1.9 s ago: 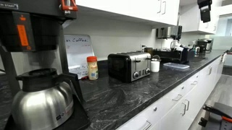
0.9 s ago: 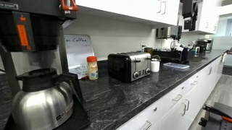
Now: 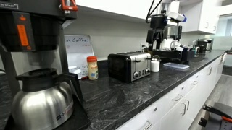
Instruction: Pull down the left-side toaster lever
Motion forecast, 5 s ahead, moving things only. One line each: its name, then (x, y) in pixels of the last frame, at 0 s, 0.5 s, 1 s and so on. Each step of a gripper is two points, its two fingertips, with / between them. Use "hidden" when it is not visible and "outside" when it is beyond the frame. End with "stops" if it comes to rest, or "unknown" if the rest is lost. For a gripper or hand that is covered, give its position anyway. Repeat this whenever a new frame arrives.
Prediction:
black toaster lever: (138, 61) (138, 61) (138, 61) (138, 61) (138, 61) (138, 61) (138, 61) (138, 63) (138, 65) (138, 67) (138, 68)
gripper: (157, 49)/(151, 51) (150, 51)/(143, 54) (147, 53)/(139, 56) (144, 56)/(136, 58) (140, 58)/(137, 59) (137, 59)/(137, 59) (138, 60)/(137, 60) (138, 62)/(138, 62) (138, 64)/(138, 64) (139, 66)/(139, 66) (139, 67)/(139, 67)

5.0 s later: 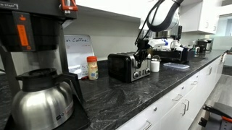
black toaster lever: (138, 68) (138, 68) (138, 69) (138, 70) (138, 70) (138, 69) (138, 66) (138, 63) (138, 61) stops
gripper: (139, 67)/(139, 67) (139, 69)/(139, 69) (139, 70)/(139, 70) (139, 69)/(139, 69) (139, 69)/(139, 69) (139, 69)/(139, 69) (138, 66)/(138, 66) (137, 59)/(137, 59) (138, 52)/(138, 52) (146, 40)/(143, 40) (160, 23)/(155, 23)

